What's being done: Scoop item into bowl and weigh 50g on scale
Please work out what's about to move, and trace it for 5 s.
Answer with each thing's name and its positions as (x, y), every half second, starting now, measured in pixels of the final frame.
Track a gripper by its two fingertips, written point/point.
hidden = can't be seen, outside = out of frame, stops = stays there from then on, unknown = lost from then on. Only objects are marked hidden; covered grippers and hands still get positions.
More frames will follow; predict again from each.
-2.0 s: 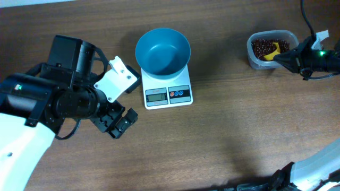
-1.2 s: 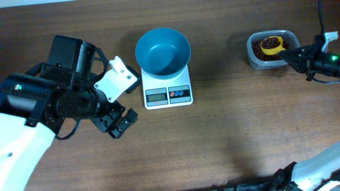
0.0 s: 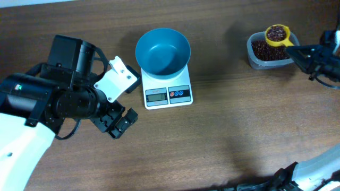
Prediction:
yellow measuring scoop: (282, 39) (224, 33) (194, 29) (182, 31) (181, 31) (180, 31) (179, 33) (175, 42) (171, 44) stops
robot's right gripper: (286, 49)/(286, 49) (229, 49)/(229, 49) (195, 41)/(195, 41) (194, 40)/(194, 40) (193, 40)/(193, 40) (190, 41)/(190, 41) (190, 42)/(190, 42) (185, 49)/(185, 49) (180, 52)/(180, 52) stops

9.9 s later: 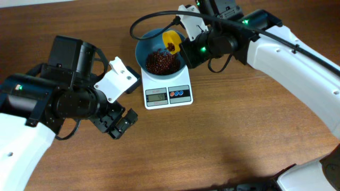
yellow measuring scoop: (176, 45) (179, 40) (183, 36) (186, 31) (179, 42) (174, 47) (173, 50) (164, 58) (165, 64) (170, 51) (174, 39)
robot's right gripper: (182, 53)/(182, 53) (181, 53)/(181, 53) (187, 44)/(187, 44) (195, 39)/(195, 39) (180, 51)/(180, 51) (180, 53)/(180, 53) (179, 56)/(179, 56) (171, 63)/(171, 63) (172, 70)/(172, 70) (180, 54)/(180, 54) (182, 46)/(182, 46)

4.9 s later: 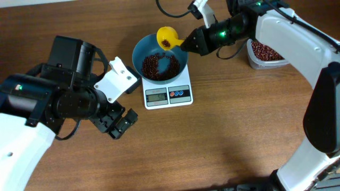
yellow measuring scoop: (173, 40) (176, 35) (176, 32) (176, 30) (212, 12) (292, 52) (303, 40) (287, 43) (291, 47) (335, 25) (302, 57)
robot's right gripper: (182, 46)/(182, 46) (184, 41)/(184, 41) (185, 38)/(185, 38) (179, 39)/(179, 39) (222, 21)/(222, 21) (295, 58)/(295, 59) (306, 45)/(306, 45) (291, 49)/(291, 49) (291, 49)/(291, 49) (338, 36)/(338, 36) (261, 90)/(261, 90)

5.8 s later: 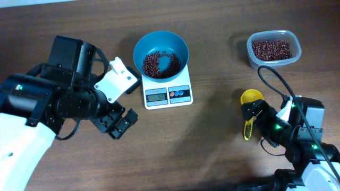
robot's left gripper: (110, 96)/(136, 120) (110, 96)/(136, 120) (111, 96)/(136, 120) (111, 96)/(136, 120) (111, 96)/(136, 120) (111, 96)/(136, 120) (111, 96)/(136, 120) (101, 92)/(129, 118) (65, 102)/(105, 110) (59, 108)/(97, 108) (51, 111)/(89, 107)
robot's right gripper: (243, 106)/(260, 125) (264, 41)/(280, 59) (256, 90)/(288, 81) (238, 95)/(271, 83) (237, 95)/(270, 83) (242, 92)/(277, 83) stops

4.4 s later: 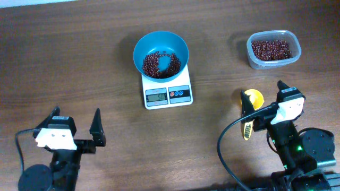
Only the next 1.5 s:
robot's left gripper: (59, 108)/(98, 110) (51, 111)/(89, 107) stops

